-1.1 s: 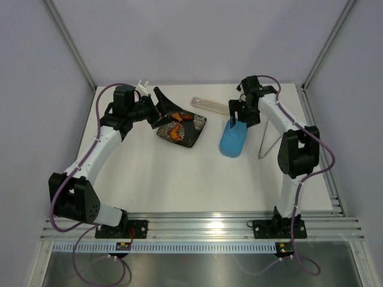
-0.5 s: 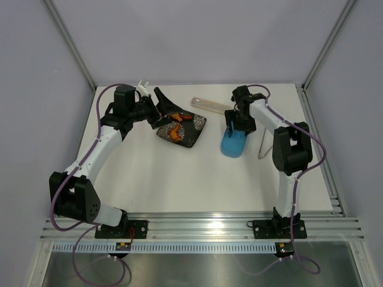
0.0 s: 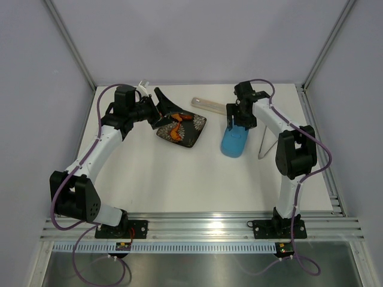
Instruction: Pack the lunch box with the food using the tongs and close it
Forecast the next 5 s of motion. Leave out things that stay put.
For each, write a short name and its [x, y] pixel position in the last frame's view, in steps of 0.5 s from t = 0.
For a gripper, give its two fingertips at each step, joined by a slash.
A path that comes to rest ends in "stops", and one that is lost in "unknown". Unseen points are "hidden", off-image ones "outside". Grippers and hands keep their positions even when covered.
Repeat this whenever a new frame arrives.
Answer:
robot's left gripper: [172, 120]/[182, 110] [172, 121]/[182, 110] [172, 121]/[182, 110] [172, 121]/[182, 110] [172, 121]/[182, 110] [172, 122]/[182, 111] [172, 122]/[182, 111] [172, 122]/[182, 111] [172, 122]/[182, 111] [172, 122]/[182, 112] [160, 119]/[175, 111]
robot's right gripper: [230, 130]/[245, 129] [229, 135]/[244, 134] [229, 129]/[244, 128] [229, 130]/[244, 130] [230, 123]/[244, 124] [231, 127]/[246, 128] [233, 130]/[247, 130] [230, 125]/[245, 126] [229, 149]/[244, 149] [227, 124]/[245, 125] [242, 116]/[263, 119]

